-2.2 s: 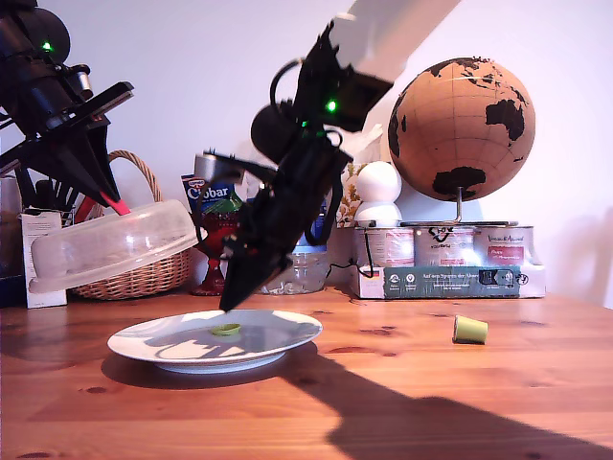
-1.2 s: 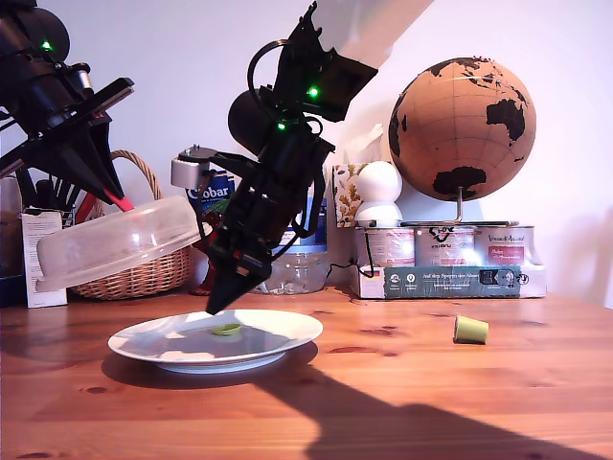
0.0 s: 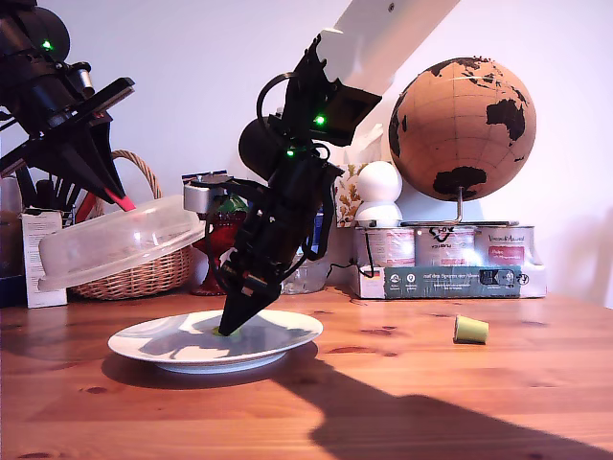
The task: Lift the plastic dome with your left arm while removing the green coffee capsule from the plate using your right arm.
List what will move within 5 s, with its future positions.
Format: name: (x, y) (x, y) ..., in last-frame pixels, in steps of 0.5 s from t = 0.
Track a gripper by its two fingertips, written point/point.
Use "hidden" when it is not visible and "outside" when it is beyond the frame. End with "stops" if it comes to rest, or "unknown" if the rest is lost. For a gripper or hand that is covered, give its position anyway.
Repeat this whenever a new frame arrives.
white plate: (216, 340) (216, 340) (216, 340) (226, 337) (276, 322) stops
small flat green cap: (226, 330) (228, 328) (232, 327) (255, 321) (334, 308) (333, 304) (330, 307) stops
right gripper: (225, 335)/(219, 331) (224, 335)/(218, 330) (228, 334)/(223, 329) (253, 329)/(247, 324) (331, 313)/(326, 310) (326, 297)/(321, 293) (322, 286)/(316, 282) (317, 279)/(312, 275) (314, 291)/(308, 287) (311, 303)/(305, 299) (320, 307)/(314, 304)

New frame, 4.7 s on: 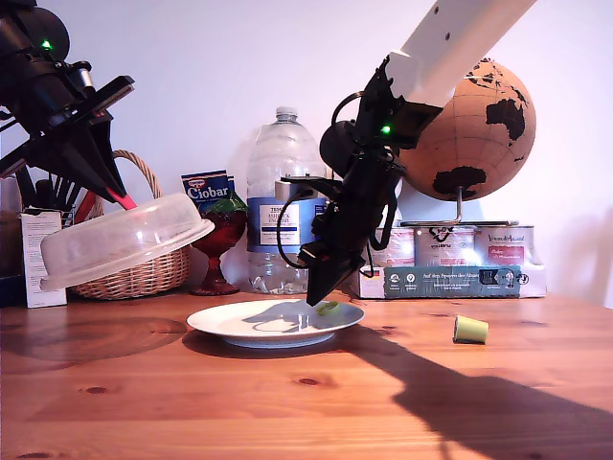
clear plastic dome with pink handle: (124, 242) (124, 242) (124, 242) (128, 240) (135, 236) stops
white plate: (276, 322) (276, 322) (288, 319) (304, 317) (316, 316) (323, 315) stops
small flat green cap: (328, 309) (328, 309) (342, 308) (366, 309) (401, 319) (422, 325) stops
left gripper: (113, 202)/(125, 195) (113, 202)/(125, 195) (114, 202)/(125, 195) (117, 200)/(129, 193) (122, 197)/(134, 189) stops
right gripper: (312, 306)/(306, 302) (325, 309)/(319, 305) (339, 310)/(333, 306) (359, 308)/(354, 305) (405, 294)/(400, 290) (410, 290)/(405, 286) (357, 302)/(351, 298) (333, 308)/(327, 305) (366, 314)/(360, 310) (374, 321)/(367, 319) (346, 327)/(338, 325)

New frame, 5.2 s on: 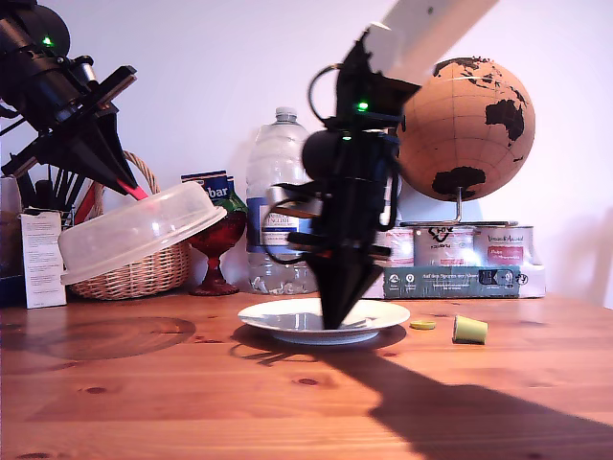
clear plastic dome with pink handle: (139, 234) (139, 234) (139, 234) (139, 234) (139, 234) (151, 232) (162, 229) (195, 249) (232, 275) (269, 301) (277, 301)
white plate: (324, 320) (309, 329) (293, 335) (289, 336) (289, 336) (288, 337) (287, 337) (286, 338) stops
left gripper: (125, 195)/(137, 187) (125, 195)/(137, 187) (125, 195)/(137, 187) (125, 195)/(137, 187) (125, 195)/(137, 187) (137, 192)/(148, 185) (148, 190)/(159, 183) (184, 210)/(195, 203) (227, 235)/(238, 228) (269, 260)/(282, 254) (277, 258)/(290, 252)
right gripper: (332, 330)/(325, 328) (273, 340)/(266, 338) (229, 345)/(221, 342) (240, 324)/(233, 320) (297, 247)/(291, 243) (308, 209)/(302, 205) (319, 171)/(314, 166) (354, 152)/(349, 147) (396, 139)/(390, 133) (438, 125)/(431, 119) (446, 122)/(440, 116)

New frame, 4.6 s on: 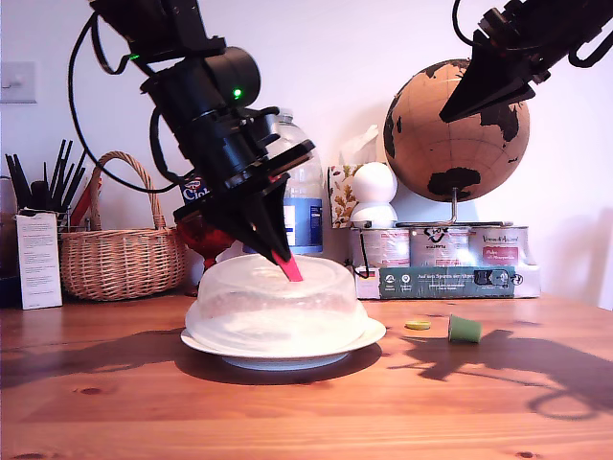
clear plastic dome with pink handle: (277, 306) (278, 300) (278, 295) (277, 291) (277, 314) (280, 323) (281, 323) (281, 323) (281, 323) (281, 323) (276, 321)
left gripper: (278, 264)/(290, 259) (277, 257)/(290, 251) (276, 249)/(289, 243) (275, 244)/(288, 238) (278, 267)/(290, 261) (276, 275)/(301, 265) (265, 278)/(300, 268) (282, 252)/(307, 244) (306, 218)/(317, 213) (301, 281)/(310, 277) (297, 291)/(306, 287)

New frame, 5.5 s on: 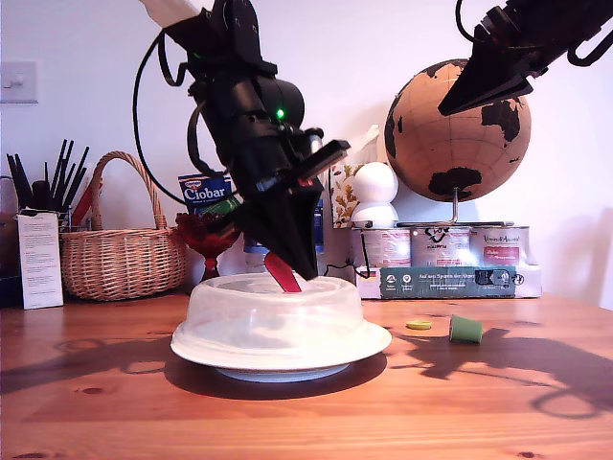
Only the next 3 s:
left gripper: (307, 280)/(316, 276) (290, 279)/(297, 276) (272, 278)/(278, 275) (285, 218)/(291, 215) (276, 149)/(283, 144) (243, 55)/(249, 47) (229, 33)/(234, 22)
right gripper: (444, 115)/(439, 108) (426, 99)/(420, 93) (408, 83)/(402, 77) (387, 64)/(382, 58) (368, 91)/(362, 84) (346, 47)/(341, 39) (352, 41)/(346, 32)

